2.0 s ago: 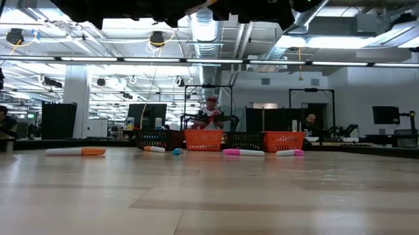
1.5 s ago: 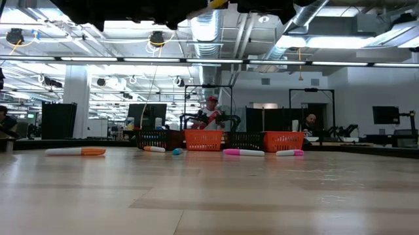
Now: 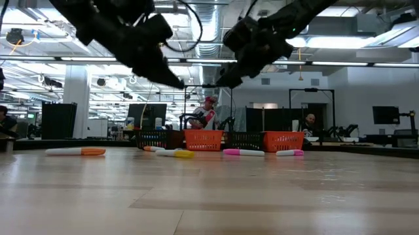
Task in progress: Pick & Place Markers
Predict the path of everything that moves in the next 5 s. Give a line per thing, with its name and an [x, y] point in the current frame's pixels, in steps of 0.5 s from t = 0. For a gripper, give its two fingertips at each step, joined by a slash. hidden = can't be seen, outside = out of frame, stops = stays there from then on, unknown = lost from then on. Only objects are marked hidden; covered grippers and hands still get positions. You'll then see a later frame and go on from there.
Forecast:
white marker with yellow cap: [175, 153] [175, 153] [175, 153] [182, 130] [190, 100] [198, 99] [204, 103] hidden hidden hidden hidden
robot's left gripper: [184, 87]/[183, 86] [177, 136]/[174, 136] [172, 154]/[169, 154] [172, 156]/[171, 156] [189, 104]/[189, 104] [198, 99]/[199, 99] [204, 108]/[206, 108] [206, 113]/[209, 112] [204, 107]/[209, 105] [182, 64]/[184, 60] [175, 62]/[175, 56]
robot's right gripper: [225, 76]/[217, 82] [233, 100]/[224, 106] [235, 96]/[226, 103] [237, 94]/[228, 101] [241, 78]/[231, 86] [244, 59]/[233, 67] [256, 51]/[243, 60] [256, 56]/[244, 65] [252, 65]/[242, 74] [240, 118]/[238, 122] [239, 135]/[238, 135]

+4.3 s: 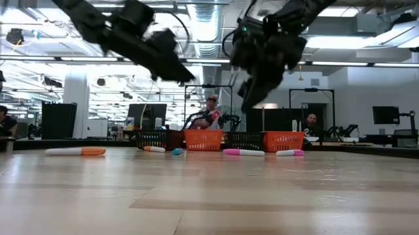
white marker with pink cap: [244, 153] [241, 153] [238, 152] [237, 152] [239, 153] [245, 153] [245, 153] [245, 153] [244, 153] [235, 143] [220, 117]
robot's left gripper: [191, 82]/[194, 80] [175, 62]/[175, 56] [175, 62]/[175, 56] [175, 61]/[175, 56] [175, 61]/[175, 56] [175, 61]/[175, 56] [175, 61]/[175, 56] [175, 61]/[175, 56] [175, 61]/[175, 56] [178, 66]/[177, 60] [185, 74]/[185, 71]
robot's right gripper: [248, 104]/[243, 109] [240, 133]/[238, 134] [243, 147]/[242, 146] [240, 156]/[240, 154] [241, 157]/[240, 156] [243, 150]/[241, 150] [241, 141]/[239, 141] [254, 161]/[250, 160] [254, 163]/[251, 162] [245, 156]/[244, 156] [220, 127]/[219, 127]

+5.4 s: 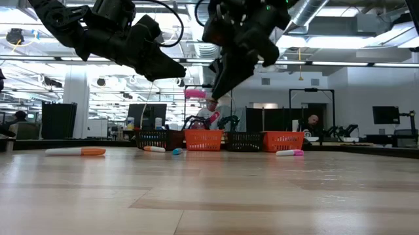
white marker with pink cap: [208, 97] [206, 88] [205, 79] [205, 93] [205, 108] hidden hidden hidden hidden hidden hidden
robot's right gripper: [215, 100]/[213, 100] [216, 86]/[215, 86] [206, 81]/[207, 81] [203, 110]/[204, 111] [205, 114]/[206, 115] [206, 115]/[207, 116] [206, 115]/[208, 117] [252, 91]/[250, 95] [281, 100]/[278, 104] [288, 137]/[284, 137] [292, 158]/[288, 157]

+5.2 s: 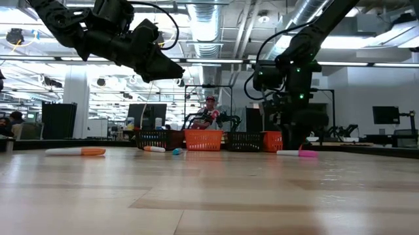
white marker with pink cap: [297, 153] [297, 153] [297, 153] [299, 153] [300, 153] [284, 152] [274, 152] [273, 152] [272, 152] [265, 148] [250, 138]
robot's right gripper: [294, 160]/[289, 159] [287, 141]/[284, 140] [294, 141]/[292, 143] [298, 161]/[296, 161] [296, 162]/[295, 162] [270, 143]/[269, 144] [248, 114]/[248, 114] [280, 142]/[277, 142] [276, 157]/[273, 156] [275, 158]/[274, 158] [248, 131]/[248, 131]

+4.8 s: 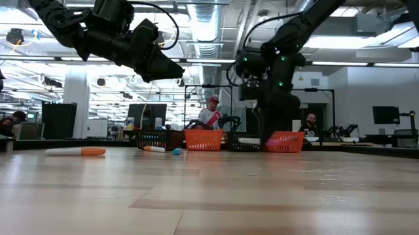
white marker with pink cap: [258, 142] [239, 132] [219, 122] [204, 114] hidden hidden hidden hidden hidden hidden hidden
robot's left gripper: [182, 76]/[183, 72] [182, 76]/[183, 72] [182, 76]/[183, 72] [182, 76]/[183, 72] [179, 83]/[180, 79] [158, 107]/[158, 104] [118, 130]/[122, 126] [95, 138]/[99, 135] [98, 136]/[101, 133] [96, 136]/[100, 133] [86, 140]/[90, 139]
robot's right gripper: [263, 145]/[262, 145] [215, 97]/[215, 97] [199, 101]/[200, 102] [202, 114]/[203, 115] [204, 117]/[208, 119] [207, 94]/[208, 98] [236, 41]/[226, 52] [235, 41]/[225, 51] [207, 100]/[206, 100] [223, 88]/[222, 89] [226, 96]/[225, 98]

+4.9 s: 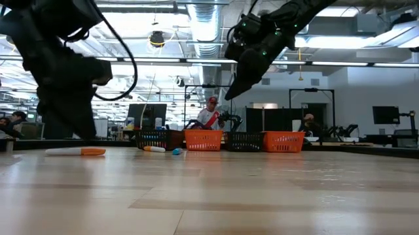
robot's left gripper: [90, 139]/[94, 137] [82, 145]/[86, 145] [77, 157]/[80, 158] [94, 131]/[97, 130] [69, 148]/[72, 149] [75, 150]/[78, 150] [80, 141]/[81, 143] [78, 139]/[80, 142] [79, 139]/[81, 142] [73, 150]/[76, 152] [80, 156]/[82, 156]
robot's right gripper: [226, 97]/[225, 99] [224, 95]/[223, 96] [224, 95]/[223, 96] [224, 95]/[223, 96] [224, 95]/[223, 96] [224, 95]/[223, 96] [223, 94]/[222, 95] [223, 93]/[222, 95] [222, 91]/[221, 93] stops

